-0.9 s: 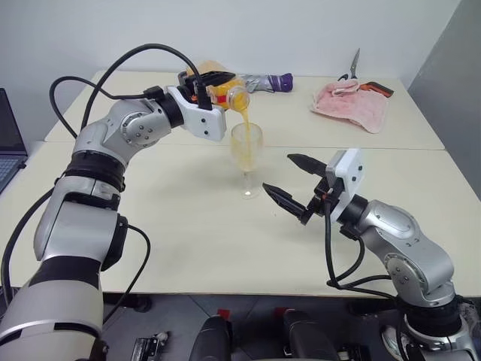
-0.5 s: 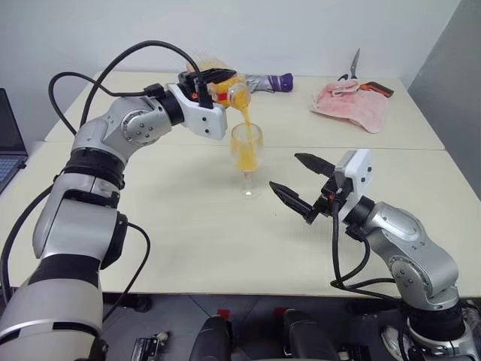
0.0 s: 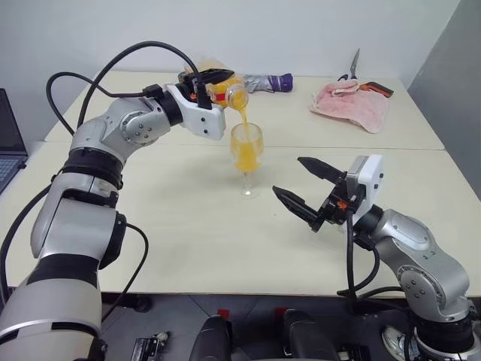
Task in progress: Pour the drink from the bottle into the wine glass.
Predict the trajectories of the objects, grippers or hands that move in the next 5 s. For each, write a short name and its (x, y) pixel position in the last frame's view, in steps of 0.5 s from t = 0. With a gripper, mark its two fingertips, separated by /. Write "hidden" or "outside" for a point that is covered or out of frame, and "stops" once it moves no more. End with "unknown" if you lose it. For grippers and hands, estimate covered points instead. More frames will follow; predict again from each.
clear plastic bottle of orange drink: (214, 80) (214, 77) (213, 77) (212, 75) (212, 72) (212, 72) (211, 74) (186, 95) (142, 148) (135, 156) (134, 156)
left gripper: (234, 72)/(219, 96) (234, 68)/(219, 92) (234, 68)/(219, 92) (232, 68)/(218, 91) (233, 65)/(219, 89) (227, 60)/(222, 85) (220, 56)/(227, 83) (179, 77)/(205, 92) (121, 137)/(152, 134) (110, 144)/(144, 141) (99, 151)/(148, 149)
right gripper: (272, 187)/(298, 158) (273, 190)/(297, 160) (273, 190)/(297, 161) (272, 190)/(297, 161) (272, 190)/(296, 161) (271, 191)/(295, 161) (269, 191)/(293, 162) (264, 197)/(285, 165) (253, 206)/(269, 171) (248, 208)/(262, 172) (246, 211)/(259, 174)

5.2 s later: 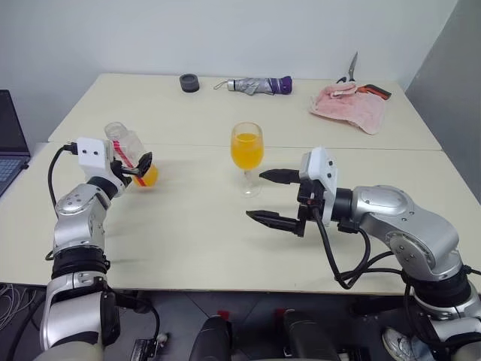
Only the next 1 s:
left gripper: (94, 153)/(150, 152) (88, 175)/(144, 173) (80, 202)/(135, 199)
right gripper: (246, 212)/(259, 175) (260, 211)/(277, 183) (279, 208)/(302, 190)

